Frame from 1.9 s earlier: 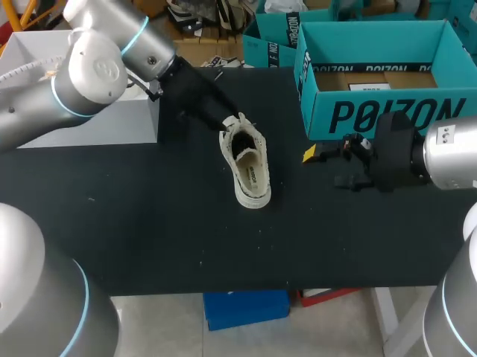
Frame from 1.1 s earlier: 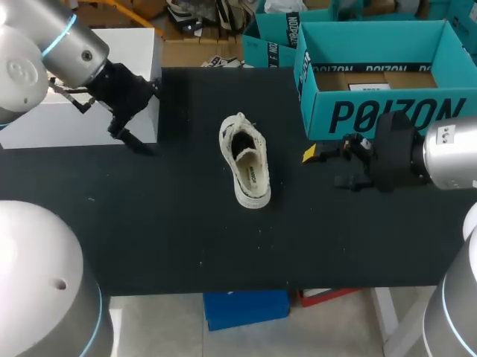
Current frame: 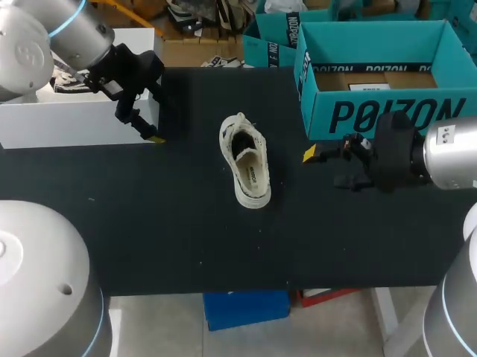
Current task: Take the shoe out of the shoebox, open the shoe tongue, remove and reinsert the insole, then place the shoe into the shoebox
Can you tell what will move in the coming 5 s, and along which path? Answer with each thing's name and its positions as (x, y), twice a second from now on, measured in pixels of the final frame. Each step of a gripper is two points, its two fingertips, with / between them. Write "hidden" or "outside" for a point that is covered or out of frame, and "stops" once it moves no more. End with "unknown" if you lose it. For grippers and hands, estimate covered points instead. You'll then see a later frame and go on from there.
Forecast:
robot's left gripper: (172, 110)/(164, 139) (157, 118)/(156, 149) (154, 121)/(154, 152) stops
robot's right gripper: (306, 159)/(330, 181) (306, 159)/(330, 181) (305, 161)/(331, 181) (292, 142)/(324, 152) (273, 132)/(308, 130) (261, 122)/(298, 116) (261, 124)/(297, 116) (257, 129)/(292, 120) (262, 137)/(286, 131) (261, 143)/(278, 140) (260, 150)/(275, 146)

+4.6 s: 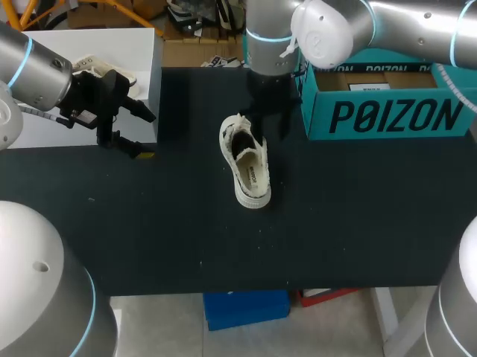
white canvas sneaker: (246, 160) (246, 160) (246, 160) (247, 160) (249, 158) (251, 157) (260, 113) (273, 90) (287, 72) (306, 57) (341, 52)
robot's right gripper: (261, 144)/(277, 141) (260, 151)/(275, 148) (257, 159)/(271, 156) (263, 160)/(264, 160) (263, 160)/(264, 160) (264, 152)/(265, 152) (273, 106)/(273, 106) (293, 51)/(293, 51) (303, 39)/(303, 38) (314, 44)/(314, 43) (346, 36)/(346, 35)

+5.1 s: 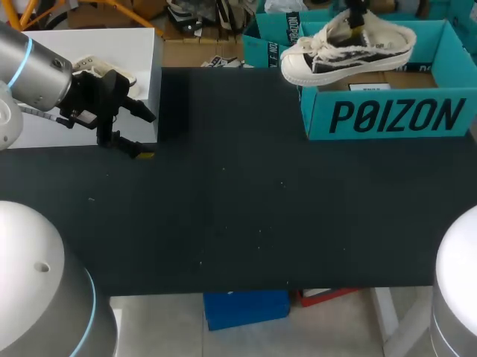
white canvas sneaker: (348, 51) (361, 51) (374, 52) (376, 55) (379, 58) (381, 61) (384, 69) (385, 79) (384, 87) (382, 94) (381, 97)
robot's right gripper: (355, 35)/(355, 35) (379, 38)/(379, 38) (382, 38)/(382, 38) (381, 38)/(381, 38) (385, 39)/(385, 38) (389, 49)/(389, 48) (392, 57)/(392, 57) (392, 70)/(392, 70) (391, 81)/(391, 81) (388, 89)/(388, 89) (387, 95)/(387, 95)

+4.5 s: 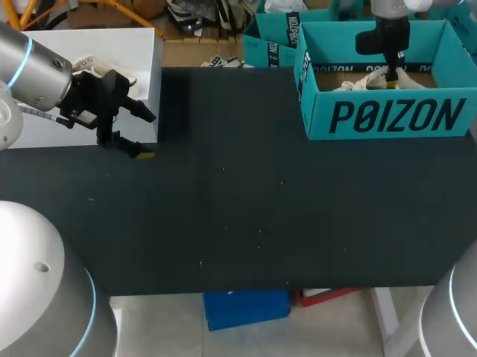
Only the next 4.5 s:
robot's right gripper: (388, 89)/(388, 89) (387, 95)/(387, 95) (390, 97)/(388, 89) (400, 73)/(399, 55) (406, 33)/(406, 16) (405, 23)/(402, 5) (380, 57)/(376, 35) (366, 70)/(373, 40) (349, 76)/(359, 44) (346, 90)/(350, 58)

